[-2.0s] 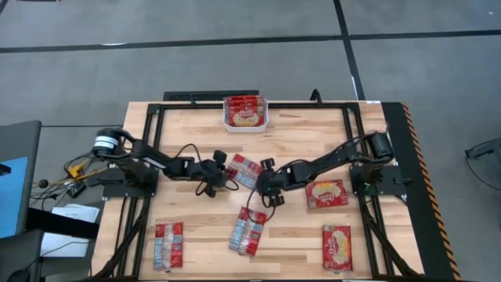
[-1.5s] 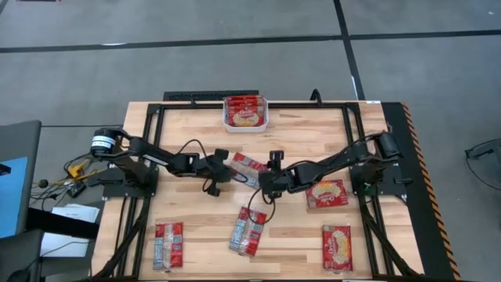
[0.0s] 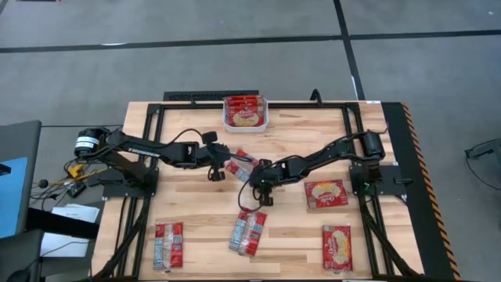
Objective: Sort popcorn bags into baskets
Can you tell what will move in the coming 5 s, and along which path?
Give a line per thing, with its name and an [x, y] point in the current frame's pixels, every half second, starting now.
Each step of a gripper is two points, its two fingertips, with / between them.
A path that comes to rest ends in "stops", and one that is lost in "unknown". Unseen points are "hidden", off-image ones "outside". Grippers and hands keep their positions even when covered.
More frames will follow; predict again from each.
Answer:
red popcorn bag: [246, 168] [253, 161] [252, 170] [251, 169] [250, 168] [249, 167] [250, 166] [251, 166] [252, 160] [253, 151] [253, 144]
robot's left gripper: [227, 151]/[228, 157] [221, 153]/[222, 160] [238, 154]/[238, 164] [243, 161]/[240, 175] [249, 158]/[247, 172] [249, 161]/[248, 168] [250, 159]/[249, 169] [256, 164]/[255, 171] [254, 160]/[254, 161] [262, 156]/[262, 157] [245, 139]/[245, 140]
robot's right gripper: [261, 186]/[261, 182] [261, 175]/[261, 175] [266, 169]/[266, 169] [265, 170]/[265, 170] [263, 167]/[263, 167] [260, 165]/[260, 165] [259, 161]/[259, 161] [259, 161]/[259, 161] [264, 159]/[265, 153] [279, 161]/[281, 154] [272, 160]/[274, 153]

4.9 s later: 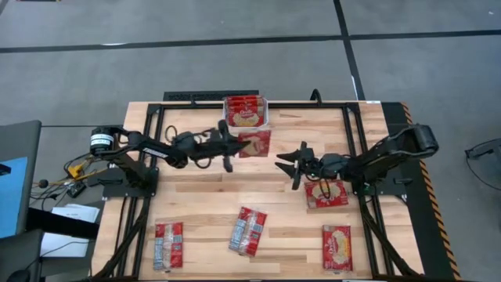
red popcorn bag: [254, 144] [250, 143] [250, 144] [259, 155] [261, 152] [262, 149] [260, 142] [253, 129] [247, 115] stops
robot's left gripper: [250, 141]/[250, 141] [245, 140]/[245, 140] [249, 143]/[249, 145] [249, 145]/[250, 154] [257, 155]/[257, 161] [256, 159]/[256, 159] [252, 122]/[252, 122] [242, 107]/[242, 107] [240, 107]/[240, 107] [239, 109]/[239, 109] [241, 112]/[241, 112]
robot's right gripper: [274, 163]/[276, 155] [260, 155]/[263, 145] [257, 152]/[257, 151] [272, 162]/[272, 162] [274, 170]/[274, 169] [277, 166]/[278, 163] [284, 149]/[287, 145] [284, 147]/[287, 142] [283, 140]/[287, 136] [268, 127]/[271, 123] [255, 121]/[257, 118]

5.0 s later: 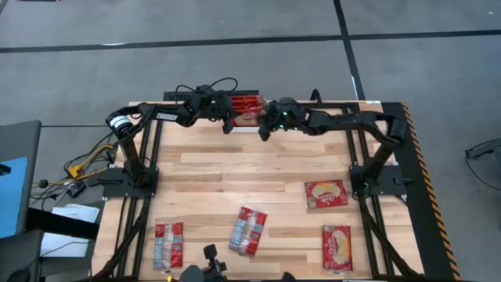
robot's left gripper: [241, 112]/[241, 112] [240, 111]/[240, 112] [240, 111]/[240, 112] [240, 112]/[240, 112] [241, 113]/[241, 113] [241, 112]/[243, 120] [235, 103]/[239, 115] [232, 107]/[236, 119] [232, 113]/[235, 125] stops
robot's right gripper: [255, 121]/[257, 118] [245, 121]/[245, 120] [246, 122]/[246, 122] [252, 124]/[252, 124] [253, 125]/[253, 125] [255, 124]/[255, 124] [257, 120]/[257, 120] [257, 118]/[257, 117] [256, 118]/[256, 118] stops

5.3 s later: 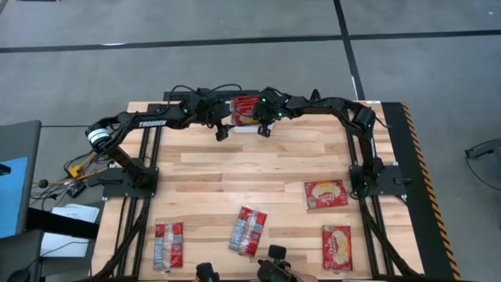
robot's left gripper: [233, 113]/[236, 125] [233, 114]/[236, 126] [233, 113]/[236, 126] [233, 114]/[236, 126] [232, 114]/[235, 126] [232, 114]/[235, 127] [232, 114]/[235, 127] [232, 115]/[235, 127] [217, 145]/[220, 157] [187, 197]/[190, 209] [170, 218]/[173, 233]
robot's right gripper: [258, 120]/[258, 120] [260, 115]/[260, 115] [260, 114]/[260, 113] [259, 115]/[259, 114] [258, 117]/[258, 116] [257, 118]/[257, 117] [256, 118]/[257, 117] [256, 109]/[257, 108] [257, 121]/[258, 118] [252, 151]/[253, 148] [247, 150]/[248, 147]

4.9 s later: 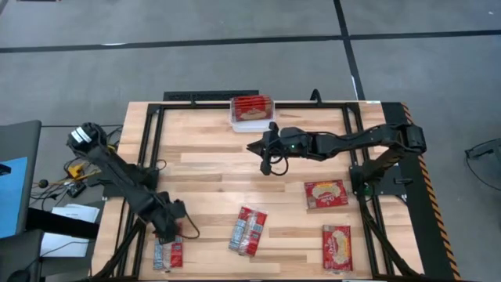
red popcorn bag: [168, 246] [177, 235] [198, 207] [224, 184] [236, 178] [236, 182] [235, 180] [236, 181] [236, 177] [235, 174] [233, 169]
robot's left gripper: [171, 217]/[173, 231] [172, 224]/[172, 226] [200, 191]/[200, 191] [224, 168]/[224, 168] [232, 172]/[232, 172] [243, 163]/[241, 167] [227, 182]/[221, 193] [229, 187]/[223, 197] [229, 189]/[224, 197] [228, 179]/[228, 179] [224, 166]/[224, 166]
robot's right gripper: [247, 148]/[248, 145] [247, 153]/[248, 150] [256, 162]/[257, 159] [256, 161]/[257, 157] [264, 169]/[263, 162] [263, 175]/[260, 168] [259, 175]/[257, 167] [257, 174]/[257, 168] [257, 174]/[257, 168] [262, 171]/[262, 168] [249, 160]/[250, 157]

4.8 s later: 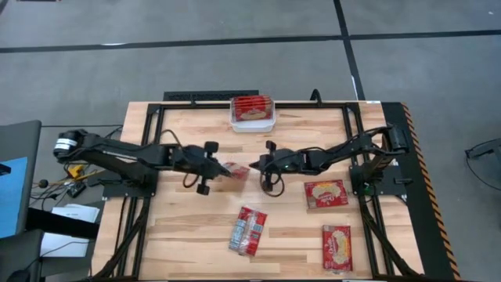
red popcorn bag: [234, 172] [231, 165] [228, 158] [226, 155] [216, 172] [214, 175] [216, 172] [218, 167] [222, 169] [226, 162] [228, 159]
robot's left gripper: [227, 171]/[227, 171] [223, 155]/[223, 155] [222, 148]/[222, 148] [222, 144]/[222, 144] [221, 147]/[221, 147] [216, 181]/[214, 192] [214, 180]/[212, 192] [213, 180]/[213, 180] [216, 169]/[216, 169] [220, 159]/[220, 159] [223, 153]/[223, 153]
robot's right gripper: [249, 166]/[249, 165] [251, 162]/[252, 154] [259, 153]/[261, 144] [243, 160]/[244, 148] [240, 156]/[242, 147] [243, 155]/[245, 149] [243, 155]/[245, 150] [244, 156]/[245, 151] [252, 161]/[253, 154] [248, 169]/[249, 160] [237, 164]/[238, 155]

